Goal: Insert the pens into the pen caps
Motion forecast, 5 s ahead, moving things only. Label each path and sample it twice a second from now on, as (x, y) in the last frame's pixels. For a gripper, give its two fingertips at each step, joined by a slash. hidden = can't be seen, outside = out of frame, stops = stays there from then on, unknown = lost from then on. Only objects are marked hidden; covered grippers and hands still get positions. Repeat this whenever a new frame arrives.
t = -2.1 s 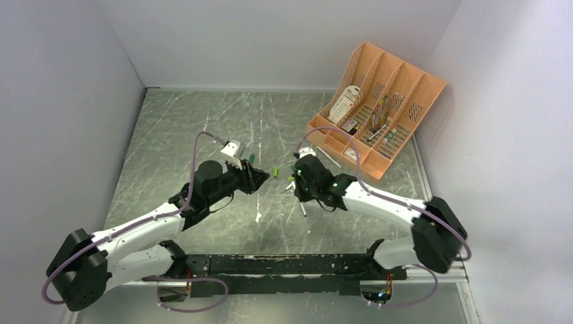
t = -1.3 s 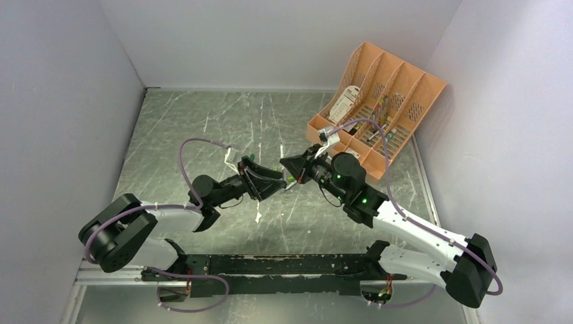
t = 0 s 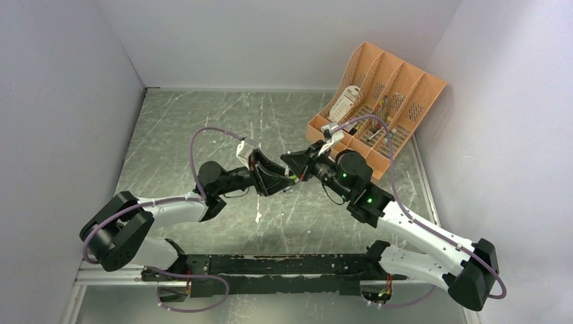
white pen with dark end: (287, 169) (280, 169) (261, 168) (243, 167) (243, 168) (244, 169) (247, 173) stops
robot's left gripper: (293, 173)/(294, 181) (293, 173)/(293, 173) (252, 164)/(253, 164) (250, 168)/(250, 168) (251, 171)/(251, 171) (251, 172)/(252, 172) (253, 174)/(253, 174) stops
robot's right gripper: (283, 155)/(284, 154) (281, 157)/(293, 152) (289, 170)/(290, 170) (285, 161)/(290, 160) (288, 168)/(298, 165) (292, 169)/(293, 168) (289, 165)/(290, 165) (288, 159)/(289, 159) (270, 186)/(271, 185) (272, 198)/(282, 191) (280, 209)/(280, 208)

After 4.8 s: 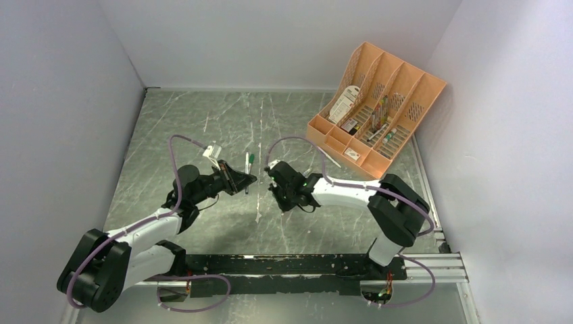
robot's right gripper: (279, 206)/(280, 206) (273, 203)/(274, 202) (280, 195)/(281, 195) (285, 195)/(285, 195) (288, 190)/(289, 190) (284, 182)/(289, 180) (278, 176)/(290, 174) (280, 175)/(289, 177) stops

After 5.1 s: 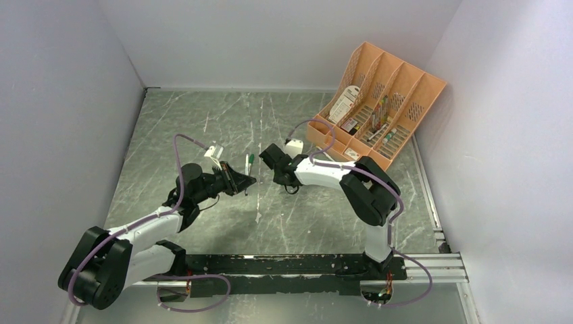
white pen with dark end: (246, 174) (258, 178) (269, 180) (274, 180) (276, 178) (277, 176) (278, 169) (281, 166) (285, 166) (287, 163) (290, 160)
robot's left gripper: (254, 179)/(254, 179) (262, 179)/(262, 179) (280, 187)/(280, 187) (286, 186)/(286, 186) (286, 185)/(286, 185) (287, 182)/(287, 182) (289, 174)/(289, 174) (288, 173)/(288, 174) (287, 176)/(287, 177) (287, 175)/(287, 175) (297, 166)/(298, 166)
robot's right gripper: (281, 178)/(285, 179) (286, 171)/(287, 172) (285, 140)/(286, 140) (278, 142)/(279, 142) (277, 145)/(278, 145) (278, 148)/(279, 148) (277, 153)/(283, 151) (280, 158)/(293, 149) (277, 150)/(287, 144) (279, 148)/(280, 147) (289, 140)/(291, 139)

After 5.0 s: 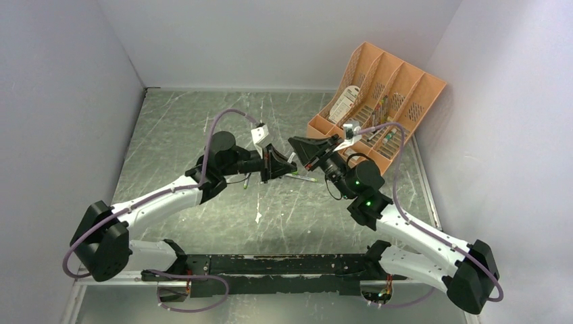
white pen with dark end: (290, 160) (291, 157) hidden hidden hidden (258, 173) stops
white pen with light green end: (300, 177) (300, 177) (300, 177) (300, 177) (300, 177) (300, 177) (300, 177) (294, 182) (288, 172) (281, 165) (275, 166)
robot's left gripper: (297, 166)/(297, 166) (298, 162)/(298, 163) (268, 176)/(268, 176) (260, 175)/(260, 175) (254, 173)/(264, 175) (255, 153)/(265, 154) (247, 158)/(257, 160) (248, 158)/(257, 159) (259, 156)/(269, 159) (269, 151)/(272, 156) (274, 153)/(274, 153)
robot's right gripper: (289, 141)/(290, 140) (290, 136)/(294, 134) (305, 140)/(320, 138) (307, 154)/(323, 154) (304, 162)/(321, 162) (290, 172)/(311, 167) (289, 182)/(307, 175) (294, 183)/(296, 183) (289, 174)/(290, 174) (280, 165)/(281, 164) (274, 165)/(275, 165)

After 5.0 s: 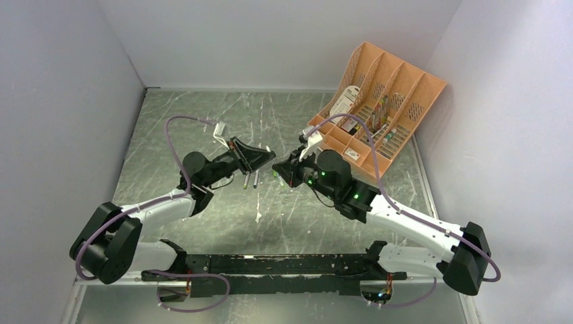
white pen with light green end: (275, 166) (274, 160) (275, 156) (275, 153) (259, 149) (248, 148) (248, 151) stops
light green pen cap: hidden hidden hidden hidden hidden (295, 170) (295, 170) hidden hidden (286, 160) hidden
robot's left gripper: (274, 153)/(274, 153) (276, 150)/(276, 150) (276, 143)/(277, 146) (281, 152)/(282, 155) (266, 142)/(266, 142) (253, 145)/(253, 145) (253, 148)/(253, 148) stops
robot's right gripper: (274, 165)/(275, 164) (269, 169)/(275, 164) (273, 167)/(275, 166) (272, 163)/(273, 162) (272, 163)/(283, 158) (288, 169)/(301, 166) (293, 168)/(293, 168) (295, 174)/(296, 174) (295, 161)/(295, 161) (288, 158)/(299, 156) (281, 160)/(291, 159)

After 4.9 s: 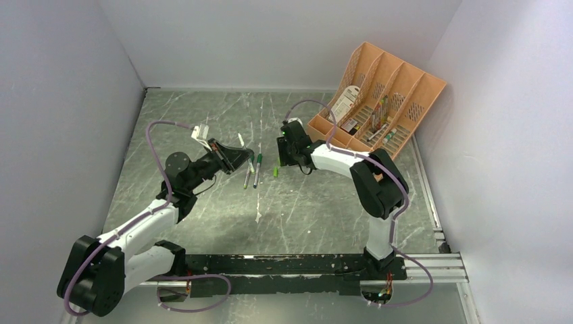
white pen with light green end: (246, 153) (246, 154) (246, 154) (246, 154) (246, 154) (245, 155) (245, 155) (245, 155) (245, 155) (245, 155) (257, 163)
light green pen cap: hidden hidden hidden (280, 159) (277, 157) (272, 157) (270, 160) hidden hidden hidden (278, 140)
robot's left gripper: (251, 150)/(251, 150) (250, 151)/(250, 151) (250, 152)/(250, 152) (250, 152)/(250, 152) (250, 152)/(250, 152) (250, 153)/(250, 153) (250, 152)/(250, 152) (250, 152)/(250, 152) (250, 153)/(250, 153) (250, 153)/(250, 153) (261, 161)/(261, 161)
robot's right gripper: (282, 160)/(292, 158) (280, 167)/(281, 167) (281, 165)/(282, 165) (286, 161)/(287, 161) (281, 152)/(282, 152) (275, 153)/(284, 152) (266, 155)/(276, 153) (263, 157)/(273, 155) (259, 157)/(267, 154) (263, 158)/(264, 158) (276, 136)/(277, 136)

